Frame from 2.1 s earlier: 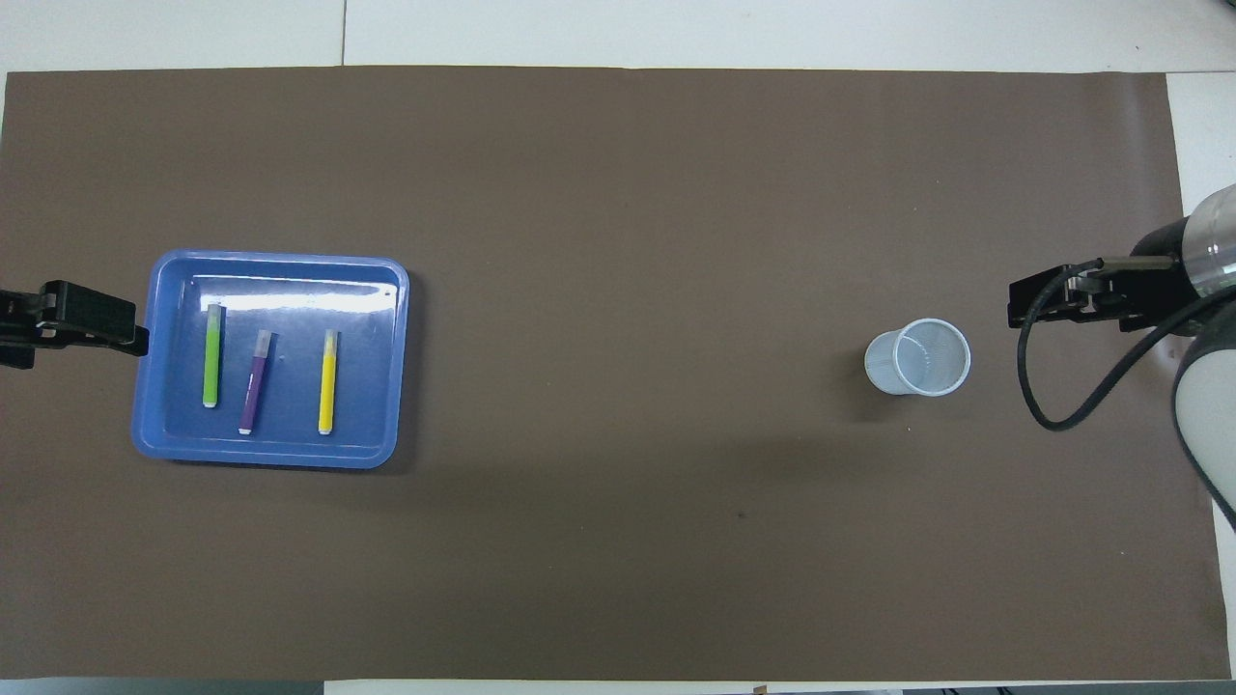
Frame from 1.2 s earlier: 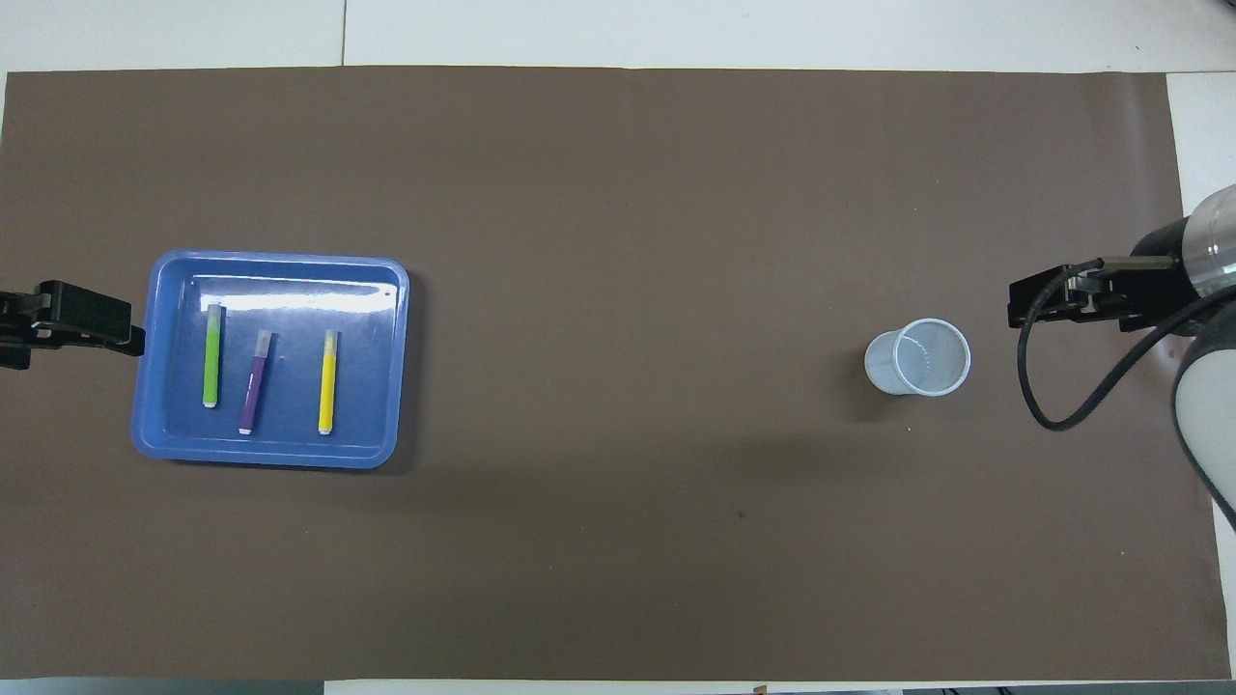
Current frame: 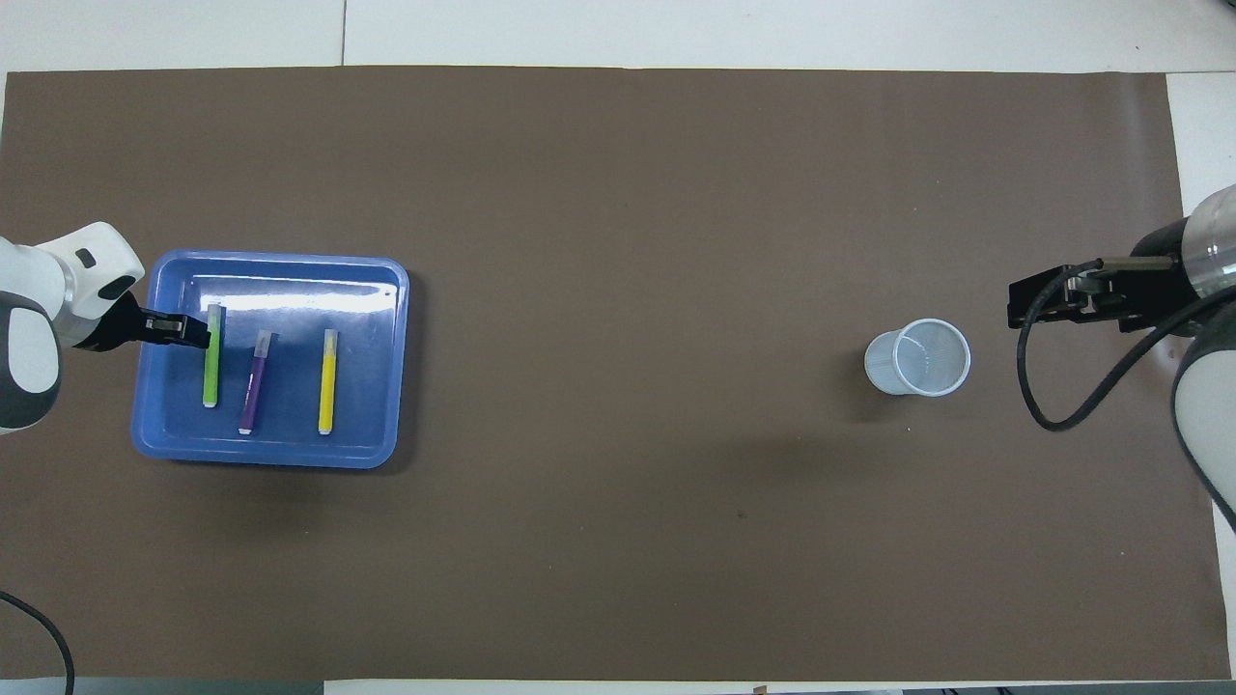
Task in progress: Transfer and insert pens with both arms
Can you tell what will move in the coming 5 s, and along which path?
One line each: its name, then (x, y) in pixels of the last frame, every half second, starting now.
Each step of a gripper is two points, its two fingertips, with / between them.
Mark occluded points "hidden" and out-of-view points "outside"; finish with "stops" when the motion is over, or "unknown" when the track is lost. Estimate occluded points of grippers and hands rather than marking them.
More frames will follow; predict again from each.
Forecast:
green pen: (212, 355) (212, 355) (211, 355) (207, 355) (192, 350) (176, 344) (234, 350) (324, 362) (406, 372) (441, 367) (445, 369)
robot's left gripper: (204, 340)/(160, 337) (221, 345)/(178, 340) (226, 353)/(184, 349) (214, 355)/(202, 354) (207, 352)/(196, 351) (176, 338)/(163, 338) (258, 332)/(245, 341) (337, 354)/(329, 369) (406, 362)/(403, 379) (453, 357)/(451, 375) (465, 361)/(463, 378)
robot's right gripper: (1119, 322)/(1015, 319) (1119, 322)/(1015, 319) (1118, 322)/(1015, 319) (1118, 322)/(1015, 319) (1118, 322)/(1015, 319) (1118, 322)/(1014, 319) (1041, 316)/(946, 313) (819, 340)/(732, 332) (646, 349)/(562, 317) (540, 382)/(454, 353) (539, 389)/(448, 369)

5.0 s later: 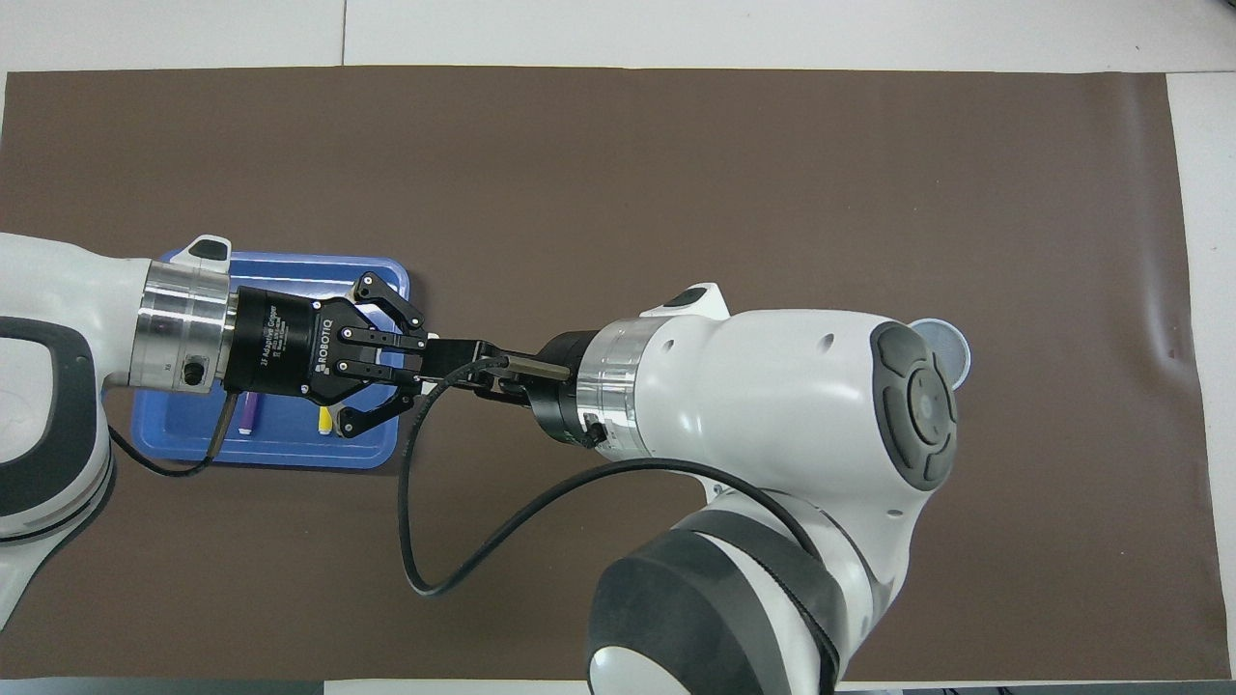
green pen: (444, 369) (452, 369) (455, 369) (475, 364) (581, 350) (776, 323) (909, 313) (927, 327) (922, 336) stops
robot's left gripper: (465, 361)/(463, 378) (463, 362)/(462, 379) (465, 363)/(463, 380) (460, 341)/(456, 393) (414, 319)/(397, 415) (303, 347)/(253, 405) (253, 373)/(186, 375) (271, 367)/(209, 353) (282, 364)/(226, 350) (277, 366)/(227, 352) (265, 365)/(247, 359)
robot's right gripper: (537, 390)/(446, 370) (535, 383)/(456, 368) (495, 373)/(477, 370) (503, 369)/(485, 367) (589, 344)/(572, 342) (804, 314)/(788, 314) (938, 309)/(922, 310) (966, 327)/(951, 328) (952, 337)/(938, 339) (936, 336)/(922, 337) (940, 338)/(917, 339)

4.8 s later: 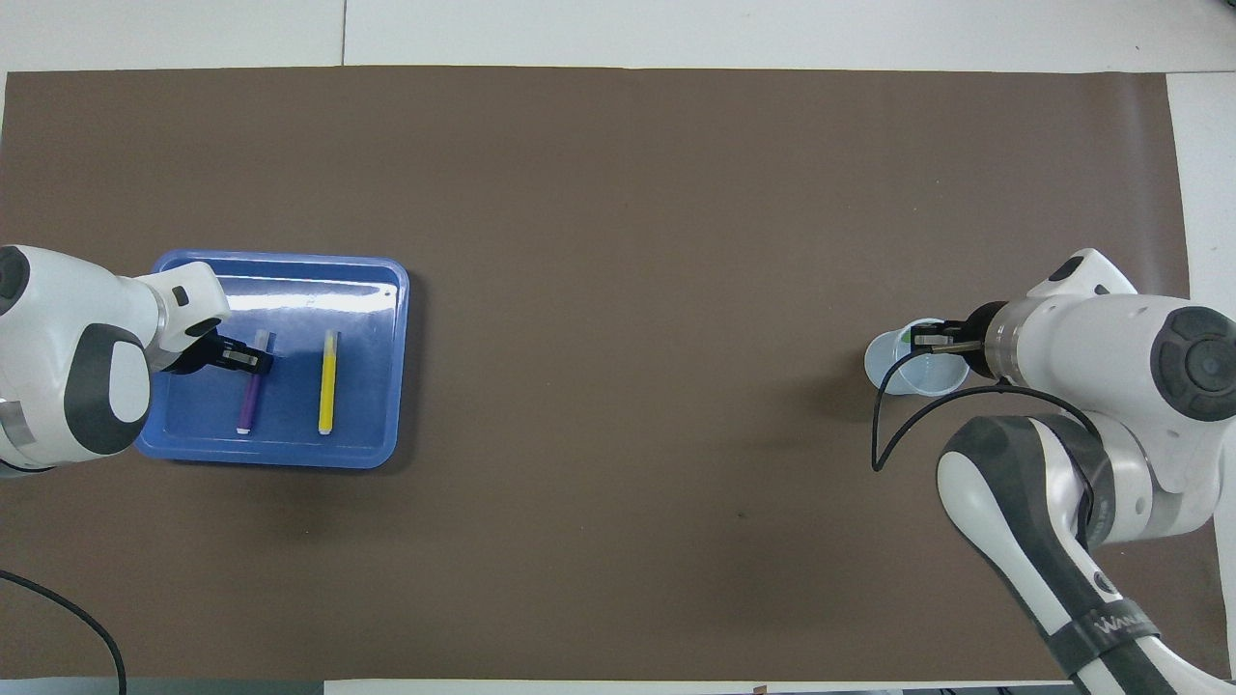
purple pen: (253, 382) (245, 380) (234, 376) (237, 366) (326, 351) (391, 323) (462, 349) (497, 352) stops
robot's left gripper: (270, 365)/(240, 356) (262, 364)/(251, 361) (252, 358)/(241, 355) (258, 340)/(245, 342) (337, 326)/(328, 338) (402, 320)/(397, 336) (466, 347)/(464, 364) (495, 347)/(496, 363) stops
robot's right gripper: (937, 336)/(923, 336) (967, 334)/(902, 337) (1041, 326)/(952, 329) (1120, 298)/(1015, 301) (1148, 279)/(1037, 283) (1086, 285)/(980, 291) (866, 308)/(770, 311) (671, 341)/(574, 335) (607, 337)/(517, 326) (587, 340)/(498, 326) (553, 352)/(504, 345)

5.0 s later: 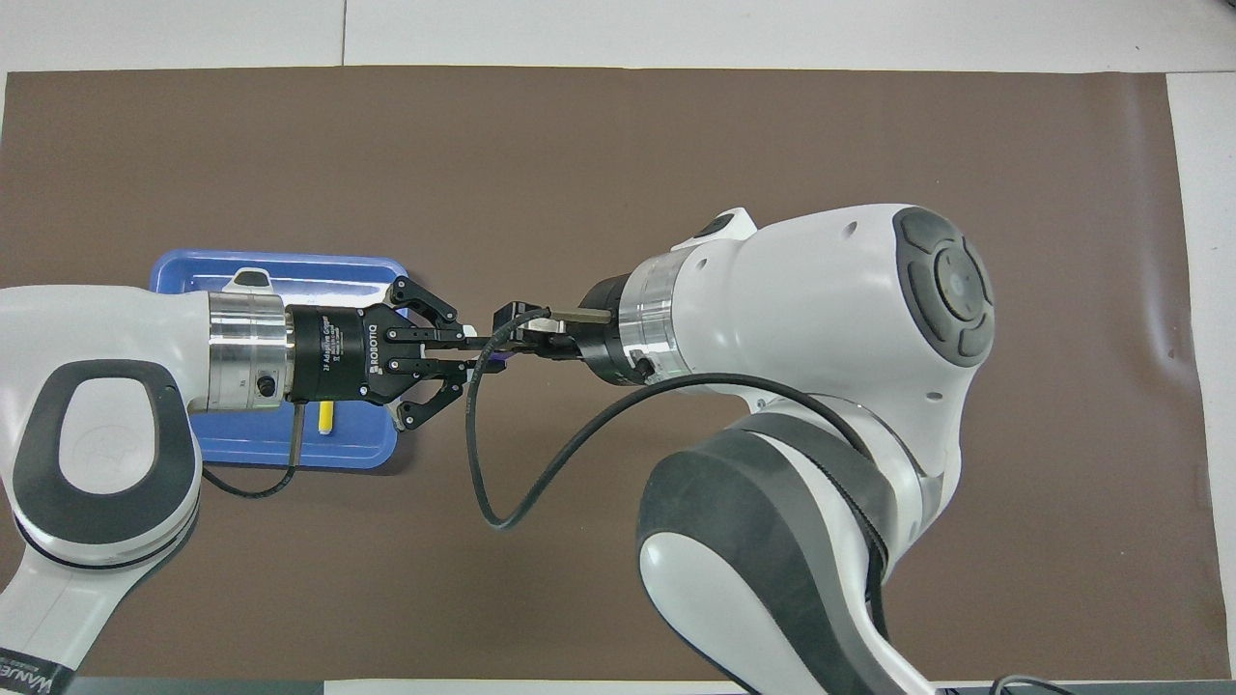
purple pen: (504, 351) (505, 351) (536, 344) (650, 327) (773, 315) (894, 322) (938, 338) (945, 353) (951, 359) (942, 355) (938, 355)
robot's left gripper: (500, 347)/(501, 363) (499, 346)/(500, 362) (494, 328)/(500, 384) (453, 317)/(450, 408) (371, 333)/(336, 405) (312, 365)/(247, 388) (336, 360)/(268, 362) (355, 358)/(294, 357) (354, 365)/(297, 364) (344, 369)/(314, 369) (334, 369)/(323, 369)
robot's right gripper: (556, 352)/(502, 345) (537, 347)/(520, 345) (549, 341)/(532, 340) (679, 325)/(663, 324) (828, 315)/(812, 316) (928, 322)/(912, 324) (960, 349)/(944, 351) (959, 359)/(944, 361) (974, 364)/(959, 365) (962, 356)/(948, 358) (959, 356)/(945, 357)

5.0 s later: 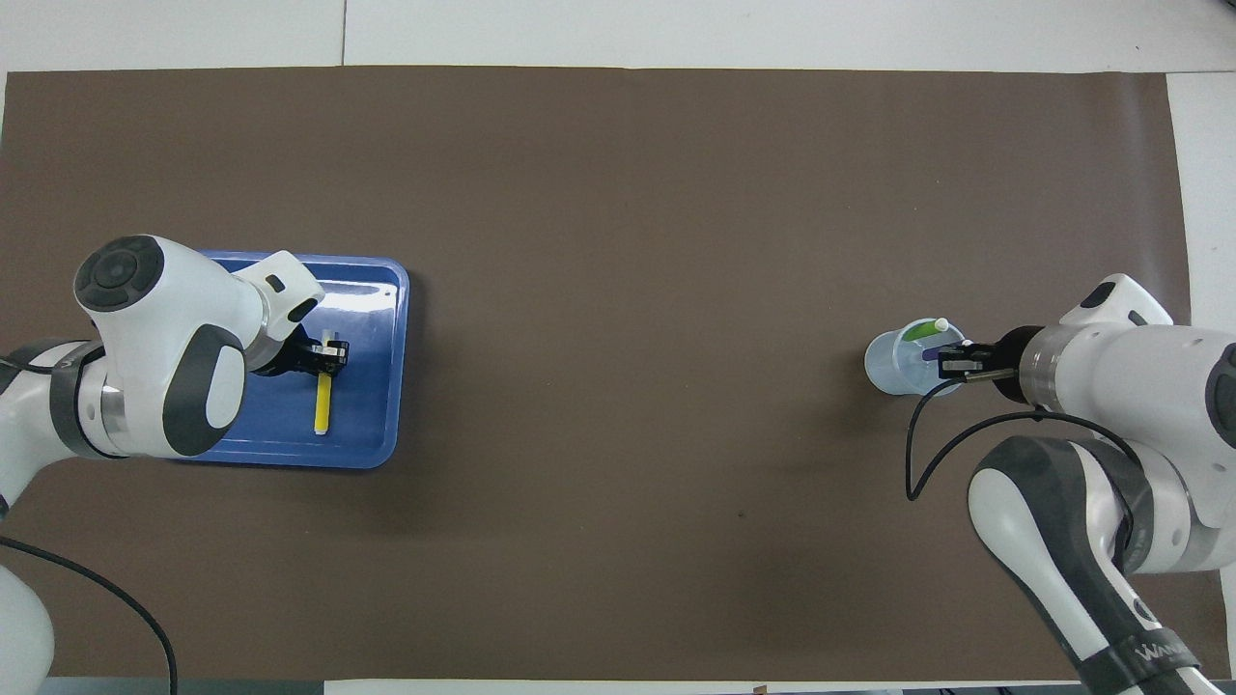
yellow pen: (324, 382) (296, 370) (304, 362) (362, 352) (415, 374) (469, 399) (493, 412) (506, 417) (505, 412) stops
robot's left gripper: (334, 369)/(323, 369) (308, 356)/(296, 356) (310, 345)/(297, 352) (366, 335)/(358, 349) (413, 364)/(408, 381) (475, 396)/(473, 413) (500, 411)/(499, 428) (498, 409)/(498, 426) (499, 405)/(500, 422) stops
robot's right gripper: (959, 356)/(945, 357) (957, 357)/(943, 358) (959, 357)/(940, 358) (1000, 353)/(927, 358) (1058, 347)/(971, 352) (1131, 313)/(1030, 320) (1115, 294)/(1011, 295) (898, 325)/(812, 304) (677, 354)/(587, 323) (607, 369)/(516, 340) (578, 381)/(488, 354)

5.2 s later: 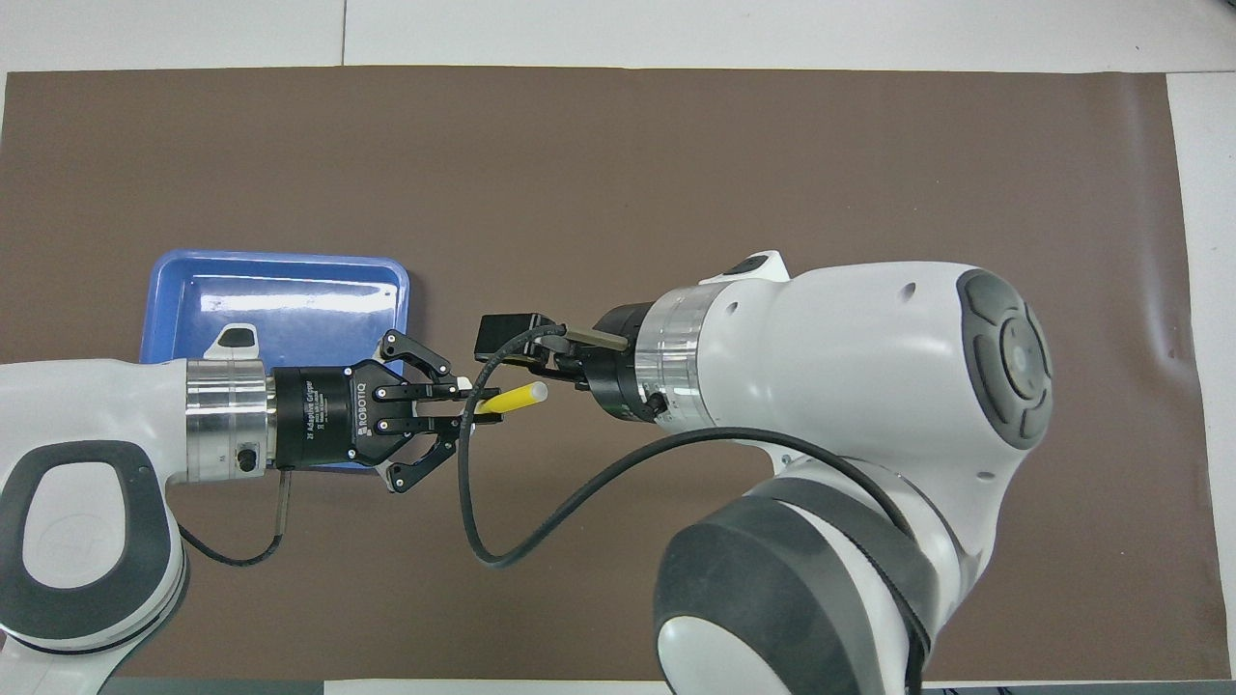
yellow pen: (502, 404) (498, 400) (498, 398) (498, 396) (517, 386) (613, 353) (739, 361) (886, 375) (954, 361) (946, 359) (935, 355)
robot's left gripper: (495, 396)/(497, 413) (494, 393)/(495, 410) (493, 391)/(494, 408) (493, 390)/(495, 408) (494, 380)/(498, 415) (476, 353)/(487, 449) (405, 365)/(384, 449) (291, 345)/(220, 398) (173, 357)/(67, 359) (175, 355)/(67, 367) (198, 356)/(90, 367)
robot's right gripper: (575, 388)/(485, 363) (569, 406)/(477, 387) (571, 401)/(484, 385) (530, 392)/(512, 389) (540, 384)/(523, 381) (643, 344)/(627, 340) (794, 363)/(777, 362) (914, 361)/(898, 365) (982, 349)/(966, 353) (968, 350)/(952, 355) (946, 339)/(931, 342)

